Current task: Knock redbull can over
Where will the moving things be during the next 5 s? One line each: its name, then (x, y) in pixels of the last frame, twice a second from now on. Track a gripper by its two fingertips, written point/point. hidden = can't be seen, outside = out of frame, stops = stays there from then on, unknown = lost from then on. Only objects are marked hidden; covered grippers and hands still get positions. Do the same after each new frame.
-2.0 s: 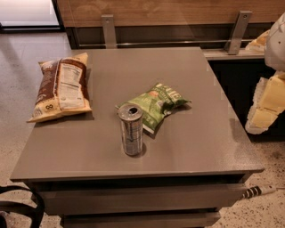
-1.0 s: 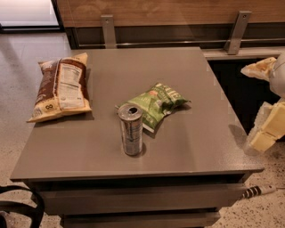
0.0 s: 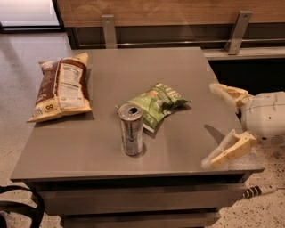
silver and blue Red Bull can: (132, 130) (132, 130) (132, 130) (132, 130) (132, 130) (132, 130) (132, 130) (131, 129) (130, 129) (129, 128) (133, 124)
robot gripper: (212, 87)/(204, 165) (193, 76)/(189, 150) (178, 76)/(174, 147) (165, 82)/(160, 150) (152, 88)/(146, 152) (148, 91)/(138, 155) (150, 97)/(138, 161) (140, 108)/(131, 146) (137, 112)/(130, 142) (134, 115)/(128, 137) (136, 112)/(132, 132)

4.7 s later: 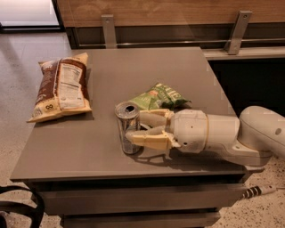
silver and blue Red Bull can: (129, 128) (136, 122) (142, 117) (150, 120) (159, 123) (155, 128) (150, 133) (143, 136) (139, 137) (137, 135) (136, 131)
robot gripper: (133, 117)/(128, 135) (138, 110)/(134, 130) (142, 102)/(140, 125) (147, 107)/(147, 128) (152, 111)/(153, 132) (150, 116)/(150, 135) (144, 123)/(143, 140) (137, 126)/(137, 144) (134, 126)/(133, 145) (132, 125)/(131, 144) (132, 120)/(131, 140)

